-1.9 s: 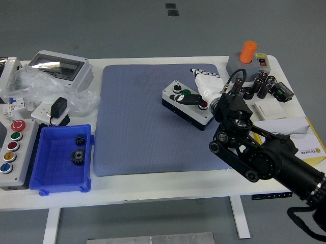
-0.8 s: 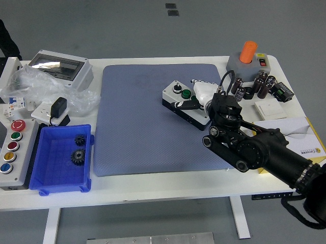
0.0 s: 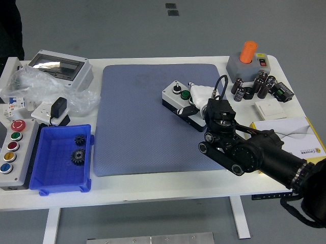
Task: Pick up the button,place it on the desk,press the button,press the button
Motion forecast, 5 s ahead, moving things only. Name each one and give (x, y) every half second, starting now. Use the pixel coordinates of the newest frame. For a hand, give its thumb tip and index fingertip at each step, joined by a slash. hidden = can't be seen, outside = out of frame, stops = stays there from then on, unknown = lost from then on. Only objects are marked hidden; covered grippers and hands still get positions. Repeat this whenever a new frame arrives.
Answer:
grey push-button box: (187, 106) (186, 108) (184, 97) (166, 101) (160, 107) (161, 114) (164, 120) (169, 121) (171, 120) (172, 118) (173, 117)
white five-fingered robot hand: (175, 112)/(189, 84) (176, 112)/(187, 87) (174, 103)/(185, 74) (159, 112)/(158, 78) (156, 120)/(147, 88) (158, 128)/(147, 96) (161, 132)/(150, 102) (167, 133)/(156, 103) (175, 133)/(160, 102) (178, 130)/(161, 100) (178, 129)/(163, 99)

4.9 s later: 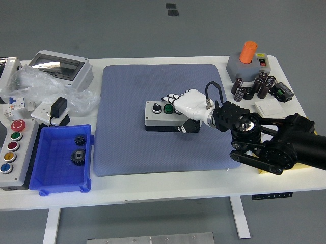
white five-fingered robot hand: (177, 129)/(162, 99) (181, 130)/(163, 100) (183, 125)/(163, 93) (201, 127)/(188, 94) (209, 129)/(197, 105) (210, 123)/(198, 108) (207, 117)/(196, 103) (203, 123)/(192, 108) (204, 112)/(193, 97) (215, 76)/(215, 51) (270, 56)/(280, 37)

